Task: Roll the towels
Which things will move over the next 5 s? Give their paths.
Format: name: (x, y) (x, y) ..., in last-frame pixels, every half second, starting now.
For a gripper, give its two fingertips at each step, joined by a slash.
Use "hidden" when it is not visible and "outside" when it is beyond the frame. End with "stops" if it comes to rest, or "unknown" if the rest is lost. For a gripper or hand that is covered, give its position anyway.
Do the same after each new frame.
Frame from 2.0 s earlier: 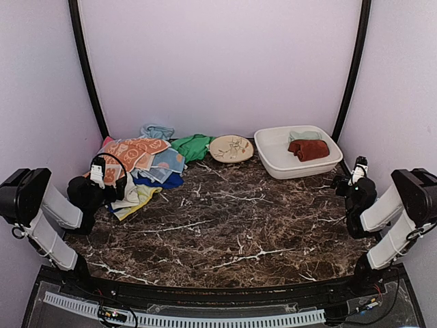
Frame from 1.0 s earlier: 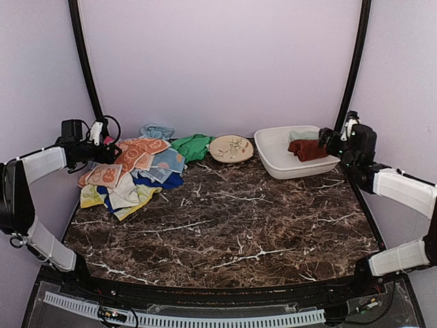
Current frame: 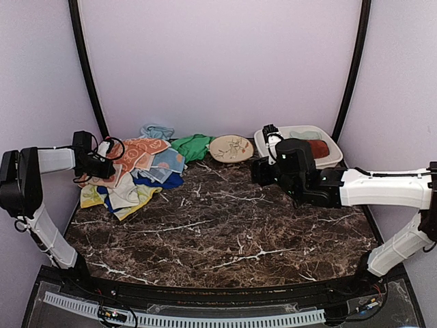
orange bunny-print towel: (126, 158) (126, 158) (126, 158) (126, 158) (126, 158) (125, 158) (124, 157) (132, 140) (142, 119) (128, 158) (124, 162)
robot's left gripper: (113, 171)/(115, 171) (97, 159)/(110, 164) (90, 171)/(100, 175) (89, 172)/(99, 176) (86, 160)/(97, 166) (94, 170)/(99, 173) (96, 168)/(97, 168) (113, 117)/(113, 118) (109, 55)/(110, 55) (107, 72)/(108, 73) (107, 87)/(108, 88)
robot's right gripper: (248, 161)/(271, 156) (249, 164)/(270, 158) (247, 166)/(268, 159) (245, 167)/(265, 161) (242, 167)/(262, 160) (243, 167)/(261, 161) (246, 164)/(262, 159) (246, 164)/(260, 160) (218, 161)/(242, 149) (169, 202)/(191, 179) (160, 236)/(181, 213)

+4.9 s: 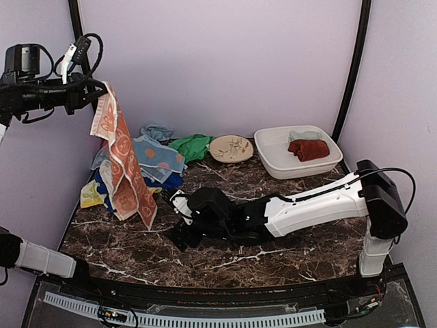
orange bunny-print towel: (125, 163) (123, 159) (121, 157) (121, 157) (149, 165) (193, 208) (208, 224) stops
robot's left gripper: (108, 87)/(108, 88) (106, 87)/(106, 88) (103, 88)/(104, 88) (102, 88)/(102, 89) (106, 102)/(106, 102) (124, 171)/(124, 171) (127, 193)/(137, 204) (152, 212)/(149, 231) (154, 224)/(149, 236) (154, 227)/(150, 235) (154, 227)/(147, 239)
robot's right gripper: (164, 234)/(184, 210) (152, 234)/(171, 214) (144, 221)/(161, 206) (157, 209)/(157, 208) (203, 168)/(203, 168) (255, 181)/(255, 180) (257, 197)/(257, 197) (251, 198)/(251, 198) stops

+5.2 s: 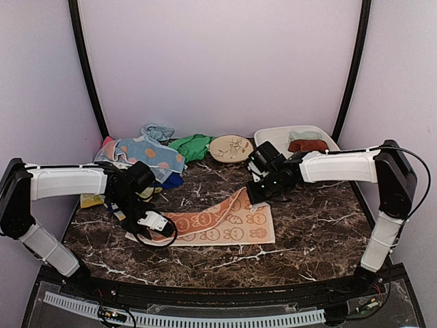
orange bunny-print towel: (208, 223) (208, 222) (210, 223) (209, 232) (212, 233) (215, 226) (213, 221) (214, 225) (217, 231) stops
robot's left gripper: (155, 231)/(150, 238) (153, 219)/(152, 220) (141, 179)/(141, 181) (126, 196)/(126, 198) (140, 215)/(140, 216) (148, 189)/(148, 190) (151, 176)/(151, 177) (146, 195)/(147, 197) (143, 214)/(143, 216) (141, 221)/(141, 226) (138, 220)/(138, 236)
robot's right gripper: (251, 197)/(251, 197) (257, 195)/(257, 195) (279, 192)/(279, 192) (294, 205)/(295, 205) (285, 215)/(286, 215) (275, 202)/(276, 202) (277, 193)/(277, 193) (285, 227)/(285, 227) (286, 234)/(286, 234) (285, 251)/(292, 245) (278, 247)/(294, 237)

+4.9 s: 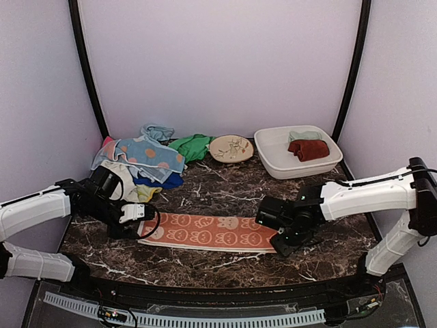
orange bunny-print towel: (216, 232) (216, 232) (217, 231) (220, 232) (227, 233) (236, 232) (234, 231) (234, 230) (234, 230) (235, 225) (234, 219)
robot's left gripper: (138, 221)/(138, 237) (147, 214)/(148, 226) (145, 217)/(147, 229) (152, 197)/(155, 213) (161, 214)/(163, 228) (180, 185)/(184, 199) (190, 172)/(193, 186) (166, 139)/(178, 159) (136, 161)/(148, 180) (133, 167)/(145, 186) (137, 172)/(149, 192)
robot's right gripper: (280, 251)/(295, 240) (268, 223)/(280, 220) (272, 224)/(283, 224) (274, 226)/(283, 226) (288, 237)/(296, 237) (290, 258)/(297, 258) (274, 265)/(283, 265) (239, 222)/(251, 221) (191, 200)/(199, 199) (203, 185)/(208, 186) (204, 173)/(213, 177)

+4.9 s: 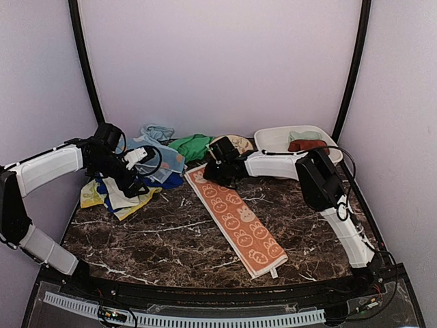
orange bunny-print towel: (234, 219) (234, 219) (226, 218) (218, 218) (212, 218) (212, 219) (212, 219) (212, 219) (209, 217) (206, 219) (205, 220)
robot's left gripper: (137, 172)/(148, 192) (138, 173)/(149, 193) (136, 175)/(148, 194) (135, 175)/(147, 194) (135, 175)/(146, 195) (146, 178)/(156, 197) (147, 179)/(157, 198) (145, 180)/(155, 199) (145, 180)/(153, 200) (147, 194)/(149, 217) (150, 195)/(152, 219)
robot's right gripper: (205, 174)/(213, 178) (232, 178)/(246, 181) (269, 243)/(281, 242) (238, 257)/(249, 255) (226, 254)/(239, 251) (236, 283)/(245, 260) (239, 277)/(237, 259) (233, 271)/(232, 264) (222, 266)/(222, 265) (213, 265)/(213, 262) (215, 272)/(223, 239)

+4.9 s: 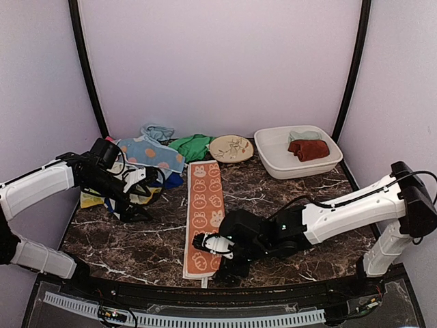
orange bunny-print towel: (205, 220) (205, 220) (205, 220) (203, 220) (200, 221) (199, 219) (199, 224) (199, 221) (199, 211) (200, 205) (202, 196)
robot's left gripper: (150, 195)/(152, 219) (157, 191)/(161, 210) (160, 189)/(166, 207) (157, 188)/(164, 207) (158, 188)/(164, 207) (162, 195)/(164, 217) (166, 203)/(163, 226) (173, 216)/(164, 239) (174, 198)/(169, 222) (172, 188)/(172, 209) (169, 175)/(172, 194)
robot's right gripper: (214, 279)/(221, 247) (234, 254)/(241, 221) (239, 278)/(234, 255) (219, 276)/(215, 263) (210, 275)/(210, 275) (208, 269)/(208, 268) (209, 274)/(209, 274) (209, 262)/(209, 261) (205, 219)/(206, 218) (210, 197)/(210, 196) (215, 177)/(216, 177)

